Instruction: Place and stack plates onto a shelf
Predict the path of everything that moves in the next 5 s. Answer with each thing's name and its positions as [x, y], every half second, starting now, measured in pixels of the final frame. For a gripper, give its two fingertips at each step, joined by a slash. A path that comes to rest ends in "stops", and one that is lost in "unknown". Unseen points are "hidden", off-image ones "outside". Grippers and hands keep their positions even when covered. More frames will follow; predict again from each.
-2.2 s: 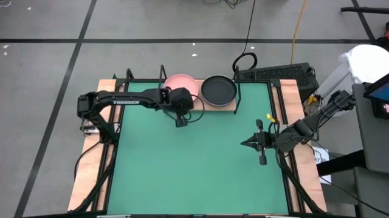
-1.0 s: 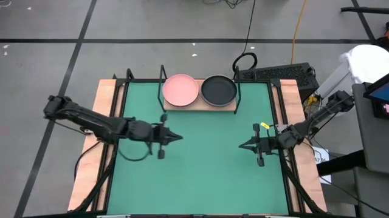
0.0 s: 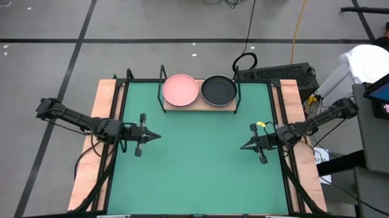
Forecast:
robot's left gripper: [161, 137]/[161, 137] [157, 137]/[157, 137] [156, 135]/[156, 135] [157, 135]/[157, 135] [157, 136]/[157, 136] [154, 131]/[154, 131] [151, 129]/[151, 129] [151, 133]/[151, 133] [152, 128]/[152, 128] stops
robot's right gripper: [240, 148]/[240, 148] [239, 145]/[239, 145] [238, 140]/[238, 140] [238, 133]/[238, 133] [240, 131]/[240, 131] [242, 128]/[242, 128] [242, 132]/[242, 132] [243, 133]/[243, 133] [244, 135]/[244, 135] [243, 128]/[243, 128] [242, 128]/[242, 128]

